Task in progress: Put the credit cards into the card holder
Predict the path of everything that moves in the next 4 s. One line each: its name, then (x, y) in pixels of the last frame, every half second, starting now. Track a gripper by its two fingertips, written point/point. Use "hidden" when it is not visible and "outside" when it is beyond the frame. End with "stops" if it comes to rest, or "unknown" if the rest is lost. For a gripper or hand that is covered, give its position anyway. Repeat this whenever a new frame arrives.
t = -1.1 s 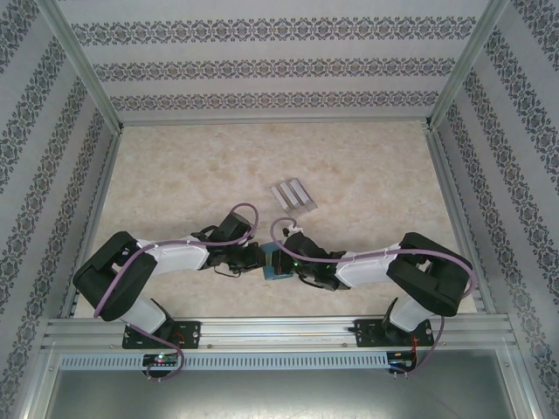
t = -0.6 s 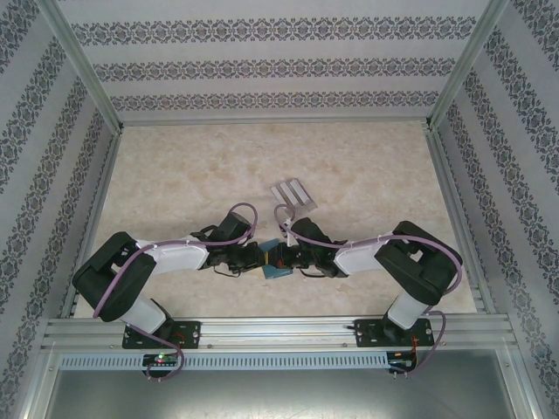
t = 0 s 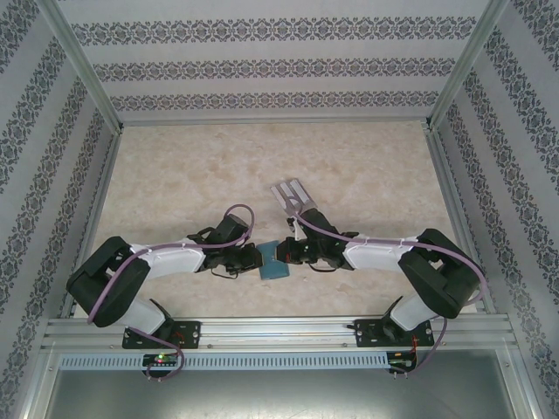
robot's left gripper: (258, 265)/(261, 264) (250, 267)/(256, 266) (246, 268)/(253, 266) (242, 266)/(249, 264) (239, 266)/(246, 263) (235, 266)/(242, 263) (223, 250)/(236, 246) (161, 207)/(196, 199) (161, 211)/(194, 216)
robot's right gripper: (276, 255)/(276, 255) (274, 258)/(280, 257) (276, 258)/(285, 256) (275, 254)/(286, 251) (273, 256)/(280, 254) (276, 262)/(282, 260) (287, 228)/(304, 222) (351, 208)/(386, 207) (369, 209)/(400, 212)

